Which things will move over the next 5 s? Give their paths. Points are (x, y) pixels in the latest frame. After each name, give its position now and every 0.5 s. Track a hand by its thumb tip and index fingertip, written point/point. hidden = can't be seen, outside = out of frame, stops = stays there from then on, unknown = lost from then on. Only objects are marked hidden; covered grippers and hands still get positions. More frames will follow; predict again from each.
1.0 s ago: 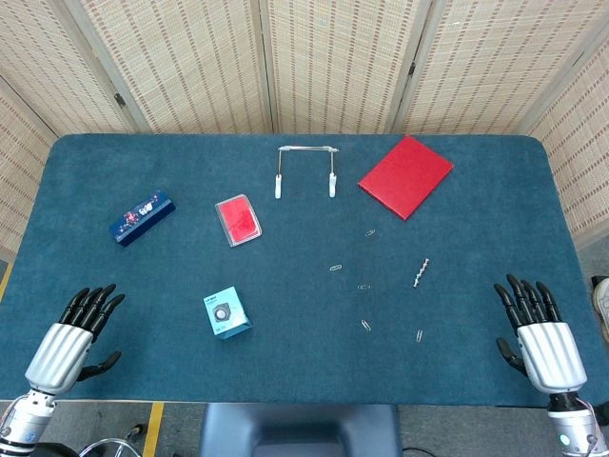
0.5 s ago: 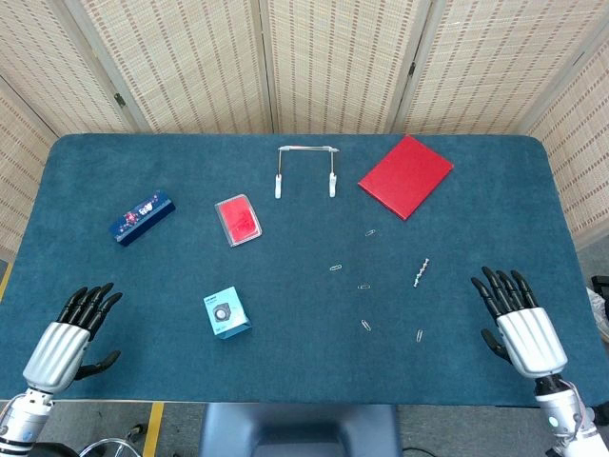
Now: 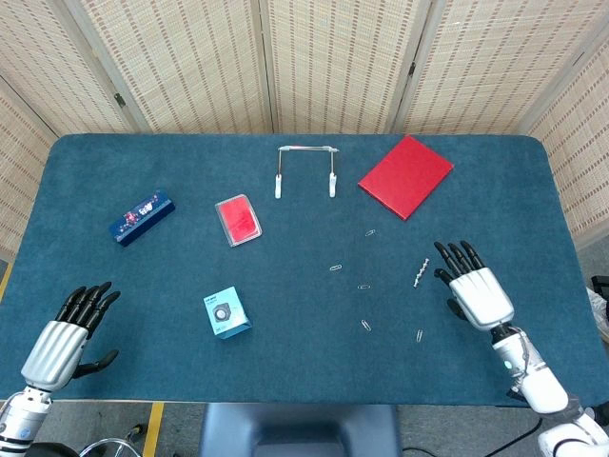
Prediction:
silver beaded magnetic rod: (422, 272) (422, 272) (422, 272) (421, 272) (420, 271) (419, 271) (408, 273) (383, 285) (364, 292) (365, 290) (370, 285)
right hand: (448, 300)/(435, 272) (432, 293)/(421, 271) (417, 284)/(407, 266) (416, 281)/(406, 265) (414, 279)/(405, 264) (413, 277)/(405, 264) (405, 278)/(399, 268) (382, 291)/(379, 284) (363, 300)/(360, 292) (364, 297)/(361, 290) (368, 293)/(366, 285)

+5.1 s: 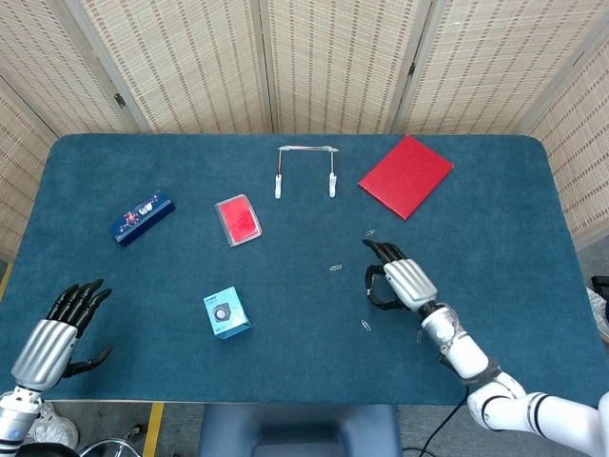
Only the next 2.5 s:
silver beaded magnetic rod: (371, 285) (442, 272) (470, 278) (458, 278) (454, 282) (453, 283)
right hand: (369, 292)/(367, 285) (440, 279)/(438, 271) (467, 286)/(466, 277) (463, 284)/(454, 259) (469, 292)/(462, 248) (504, 329)/(503, 277)

